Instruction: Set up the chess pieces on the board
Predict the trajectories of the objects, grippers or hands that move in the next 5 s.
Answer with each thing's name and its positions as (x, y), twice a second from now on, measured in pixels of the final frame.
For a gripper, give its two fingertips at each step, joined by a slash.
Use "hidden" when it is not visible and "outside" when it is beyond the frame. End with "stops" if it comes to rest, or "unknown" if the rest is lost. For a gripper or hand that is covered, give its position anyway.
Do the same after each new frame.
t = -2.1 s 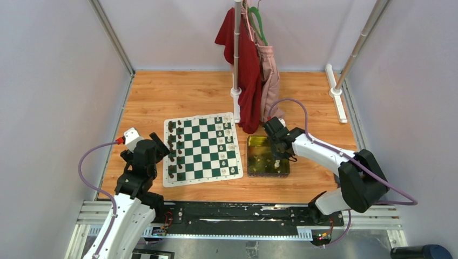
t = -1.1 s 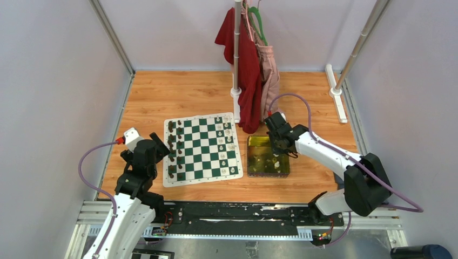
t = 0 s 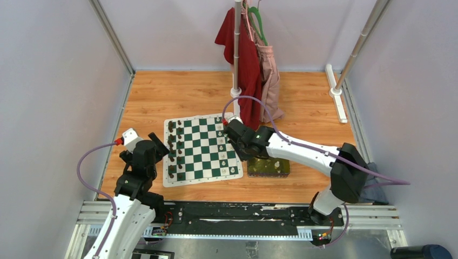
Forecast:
robot's right gripper: (243, 155)/(243, 155) (237, 158)/(237, 158) (233, 159)/(234, 159) (232, 161)/(232, 160) (231, 160)/(231, 160) (229, 162)/(233, 159) (228, 156)/(232, 152) (250, 146)/(258, 142) (273, 155)/(282, 153) (273, 158)/(281, 157) (275, 162)/(282, 161)

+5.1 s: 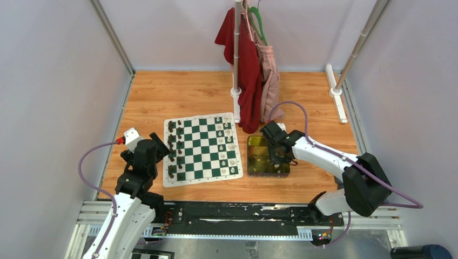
white chess piece: (277, 165) (277, 165) hidden hidden hidden hidden hidden hidden (231, 153) stops
robot's right gripper: (275, 162)/(281, 161) (278, 162)/(279, 161) (277, 158)/(278, 157) (270, 144)/(271, 144) (250, 141)/(251, 141) (239, 145)/(240, 144) (235, 150)/(236, 149) (232, 152)/(233, 152) stops

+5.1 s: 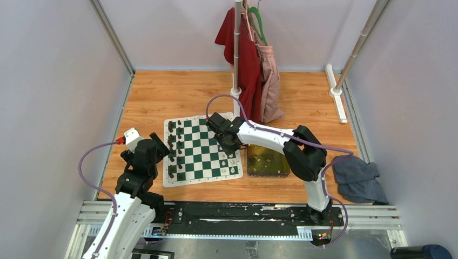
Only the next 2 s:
robot's right gripper: (230, 153)/(232, 152) (228, 154)/(233, 151) (228, 147)/(234, 143) (239, 134)/(255, 125) (277, 129)/(301, 124)

